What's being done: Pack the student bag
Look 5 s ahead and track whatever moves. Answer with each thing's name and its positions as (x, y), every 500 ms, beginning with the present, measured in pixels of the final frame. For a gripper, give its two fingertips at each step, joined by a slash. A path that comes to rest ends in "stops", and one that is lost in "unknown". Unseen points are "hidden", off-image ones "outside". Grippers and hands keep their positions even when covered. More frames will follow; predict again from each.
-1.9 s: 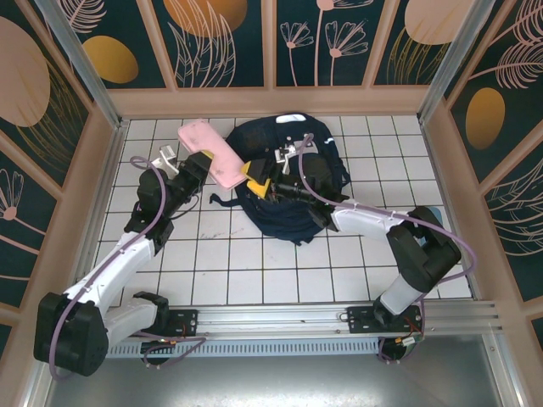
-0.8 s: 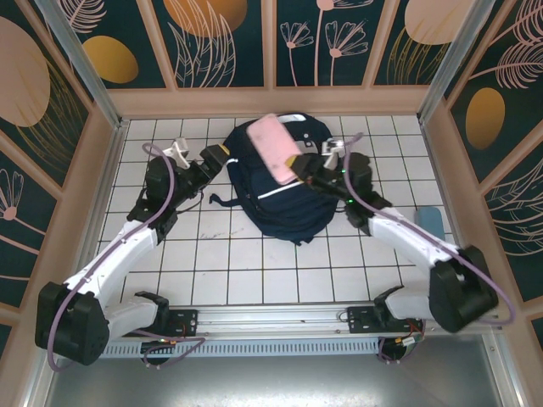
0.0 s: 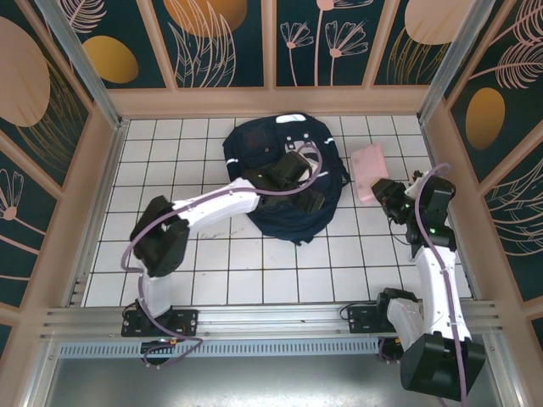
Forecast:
pink pencil case: (370, 174) (367, 181) (365, 184) (347, 187) (307, 177) hidden hidden hidden hidden hidden hidden
robot's left gripper: (297, 188)/(317, 199) (293, 188)/(306, 198) (299, 189)/(301, 191) (292, 163)/(293, 163) (292, 161)/(293, 162) (291, 159)/(291, 160) (289, 160)/(289, 160) (290, 162)/(291, 162) (255, 160)/(279, 165) (202, 189)/(229, 184) (215, 189)/(237, 187)
robot's right gripper: (373, 184)/(377, 190) (370, 191)/(373, 197) (370, 193)/(374, 199) (352, 198)/(356, 203) (317, 188)/(321, 193) (291, 163)/(294, 169) (292, 169)/(299, 185) (312, 196)/(321, 212) (322, 188)/(334, 201) (297, 190)/(305, 199) (294, 192)/(295, 194)

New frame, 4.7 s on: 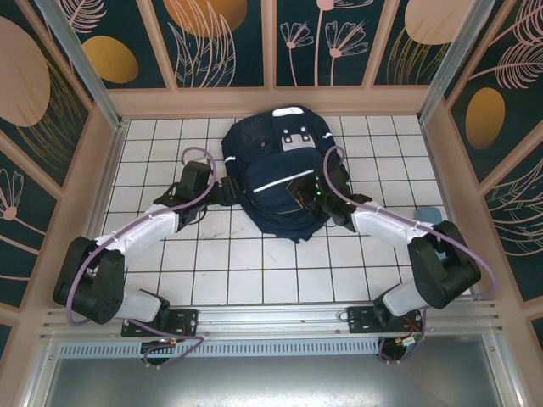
robot's left gripper: (204, 190)/(230, 184) (225, 191)/(244, 191) (253, 194)/(264, 200) (261, 194)/(268, 200) (261, 193)/(265, 197) (265, 196)/(265, 196) (258, 196)/(264, 201) (260, 193)/(267, 201) (263, 187)/(269, 193) (268, 193)/(268, 194) (267, 198)/(267, 198)
robot's right gripper: (290, 189)/(297, 197) (305, 187)/(306, 188) (319, 178)/(319, 179) (319, 177)/(319, 178) (318, 175)/(319, 176) (319, 175)/(319, 175) (317, 174)/(317, 174) stops

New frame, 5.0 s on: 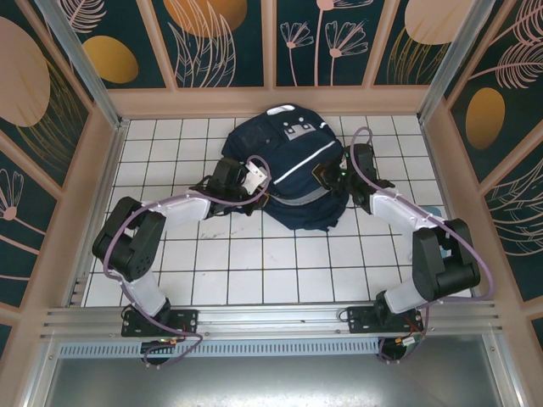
robot's left gripper: (267, 198)/(267, 198) (279, 203)/(279, 203) (288, 205)/(289, 205) (261, 196)/(274, 194) (226, 195)/(246, 187) (224, 196)/(245, 186) (226, 198)/(247, 188) (252, 196)/(260, 189) (260, 194)/(264, 188) (262, 192)/(264, 189) (258, 192)/(259, 191)
robot's right gripper: (315, 171)/(315, 172) (310, 171)/(310, 171) (315, 168)/(326, 176) (307, 196)/(320, 199) (276, 211)/(290, 212) (279, 212)/(287, 214) (285, 214)/(286, 214) (279, 211)/(280, 211) (274, 211)/(274, 211) (275, 211)/(275, 211) (307, 205)/(308, 205)

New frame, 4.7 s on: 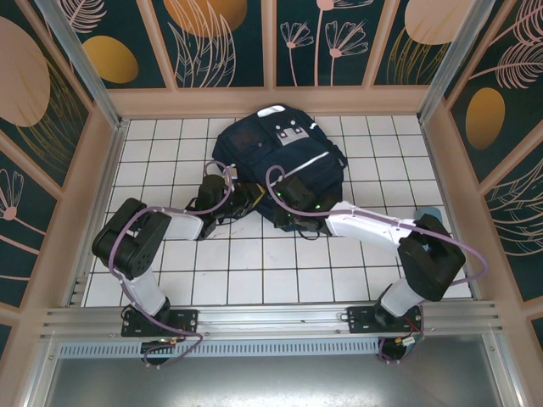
navy backpack: (282, 166) (282, 167) (274, 174) (267, 173) (265, 172) (265, 172) (264, 173) (263, 175) stops
robot's left gripper: (262, 192)/(263, 190) (258, 190)/(259, 189) (225, 183)/(234, 174) (212, 203)/(223, 190) (231, 203)/(235, 193) (237, 201)/(241, 192) (236, 200)/(237, 198) (235, 199)/(236, 198) (234, 202)/(234, 201) (235, 204)/(235, 203) (226, 211)/(235, 203)
robot's right gripper: (279, 212)/(280, 212) (321, 198)/(321, 198) (289, 206)/(290, 206) (256, 206)/(256, 206) (251, 207)/(251, 207) (251, 209)/(251, 209) (271, 212)/(271, 212) (303, 194)/(303, 194) (308, 182)/(308, 182) (312, 176)/(312, 176) (328, 168)/(344, 171)

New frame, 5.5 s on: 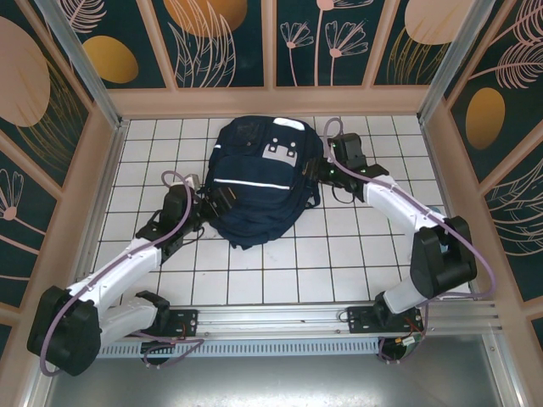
robot's left gripper: (210, 205)/(230, 194) (201, 205)/(223, 194) (205, 206)/(227, 195) (209, 209)/(231, 197) (211, 210)/(233, 199) (222, 211)/(238, 203) (224, 211)/(240, 203) (225, 210)/(242, 202) (222, 209)/(240, 200) stops
robot's right gripper: (310, 169)/(319, 171) (297, 180)/(300, 185) (297, 179)/(299, 183) (297, 182)/(299, 187) (294, 181)/(296, 185) (291, 187)/(291, 187) (291, 195)/(291, 195) (287, 209)/(297, 222) (286, 200)/(300, 197) (282, 201)/(298, 194) (278, 208)/(290, 201)

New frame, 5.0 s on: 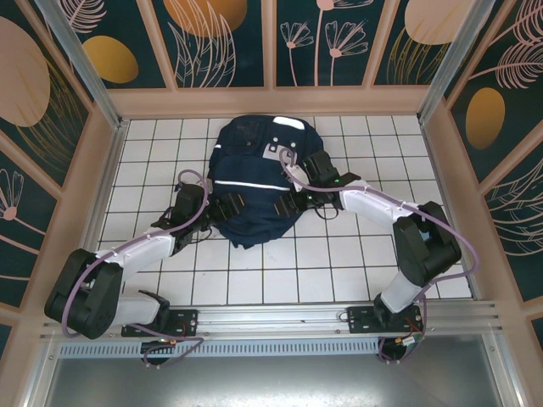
robot's left gripper: (220, 210)/(239, 201) (220, 210)/(239, 201) (220, 210)/(240, 201) (220, 211)/(238, 202) (218, 210)/(236, 202) (230, 215)/(245, 212) (248, 215)/(258, 215) (254, 220)/(264, 224) (257, 220)/(262, 222) (260, 220)/(260, 220) (247, 214)/(248, 214)
robot's right gripper: (278, 208)/(290, 201) (281, 214)/(291, 208) (284, 213)/(285, 212) (267, 221)/(267, 221) (264, 203)/(278, 200) (284, 197)/(294, 203) (283, 202)/(286, 204) (283, 202)/(285, 204) (283, 202)/(285, 204) (284, 201)/(285, 202) (290, 194)/(291, 194)

